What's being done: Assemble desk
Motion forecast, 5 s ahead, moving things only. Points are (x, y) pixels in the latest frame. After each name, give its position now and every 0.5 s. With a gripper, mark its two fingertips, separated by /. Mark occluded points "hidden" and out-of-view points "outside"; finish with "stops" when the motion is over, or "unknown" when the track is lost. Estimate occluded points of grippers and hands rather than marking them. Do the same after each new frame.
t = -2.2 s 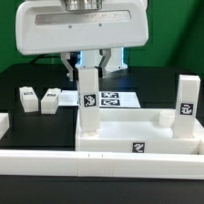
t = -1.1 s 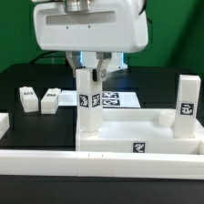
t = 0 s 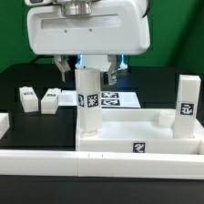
gripper: (72, 81)/(105, 83) (68, 83)/(108, 82) (68, 85)/(107, 82) (78, 85)/(95, 83) (78, 85)/(96, 84) (81, 84)/(97, 85) (88, 84)/(97, 87) (82, 83)/(102, 88) (73, 86)/(109, 87) (70, 88)/(110, 86) (75, 89)/(105, 86)

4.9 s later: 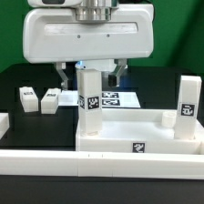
white desk leg: (90, 102) (91, 102) (91, 103) (91, 103) (91, 103) stops
gripper: (71, 89)/(109, 86) (82, 88)/(99, 87) (81, 88)/(99, 88) (83, 87)/(98, 89) (85, 87)/(94, 90) (86, 87)/(95, 91) (79, 87)/(105, 93) (74, 88)/(113, 90) (75, 89)/(115, 89) (84, 90)/(107, 89) (85, 90)/(103, 89)

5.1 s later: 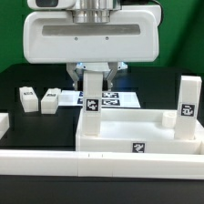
white desk leg: (92, 104) (91, 105) (89, 105) (89, 106) (89, 106) (89, 106) (89, 106) (84, 105) (85, 105) (86, 106) (91, 107)
white desk top: (138, 132) (138, 132) (138, 133) (137, 134) (137, 134) (137, 134) (137, 134) (132, 134) (133, 134) (136, 134) (138, 135)
white desk leg: (188, 108) (188, 108) (188, 109) (188, 110) (188, 110) (188, 110) (188, 110) (182, 112) (183, 112) (186, 110) (190, 110)
gripper: (84, 90)/(102, 90) (81, 90)/(97, 91) (81, 90)/(90, 92) (79, 89)/(93, 94) (72, 90)/(104, 93) (67, 91)/(108, 92) (65, 93)/(105, 91) (75, 92)/(93, 91) (75, 92)/(94, 92) (75, 92)/(91, 93) (80, 92)/(91, 94)

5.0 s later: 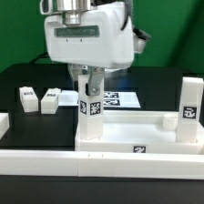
gripper: (80, 92)/(91, 94) (82, 91)/(88, 94) (78, 91)/(102, 96) (75, 93)/(112, 96) (70, 93)/(111, 93) (69, 93)/(103, 92) (77, 93)/(95, 93) (79, 92)/(96, 93) (81, 92)/(95, 94) (85, 92)/(92, 95) (82, 91)/(96, 96)

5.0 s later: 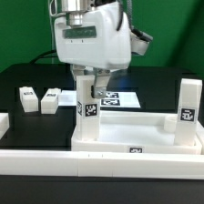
white desk leg: (88, 108) (88, 108) (88, 108) (88, 108) (86, 108) (85, 108) (80, 107) stops
white desk top: (136, 136) (136, 136) (136, 136) (136, 136) (135, 136) (135, 135) (130, 136) stops
white desk leg: (188, 112) (188, 112) (188, 112) (188, 112) (187, 112) (186, 112) (182, 116) stops
gripper: (82, 91)/(96, 96) (77, 91)/(111, 95) (71, 93)/(111, 93) (69, 93)/(108, 92) (80, 93)/(98, 93) (76, 92)/(94, 93) (71, 92)/(87, 94) (63, 86)/(97, 89) (94, 77)/(124, 79) (99, 78)/(126, 81) (104, 80)/(128, 84)

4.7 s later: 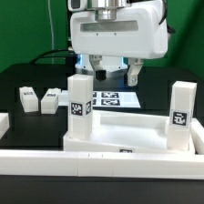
white desk leg: (80, 107) (80, 107) (80, 107) (80, 107) (80, 107) (80, 107) (82, 112) (82, 113) (78, 113) (88, 113) (111, 113)
white desk top: (130, 136) (130, 136) (130, 136) (130, 136) (130, 136) (130, 136) (131, 138) (131, 139) (124, 136) (123, 131) (125, 128)
white desk leg: (181, 116) (181, 116) (181, 116) (181, 116) (181, 116) (181, 116) (185, 116) (186, 116) (181, 113) (180, 106) (179, 99)
gripper: (102, 80)/(128, 84) (111, 83)/(126, 89) (122, 89)/(129, 96) (127, 96)/(127, 105) (119, 114)/(119, 126) (117, 118)/(117, 129) (117, 123)/(118, 124) (117, 123)/(117, 124) (107, 117)/(108, 118) (100, 117)/(101, 118) (92, 116)/(94, 117)

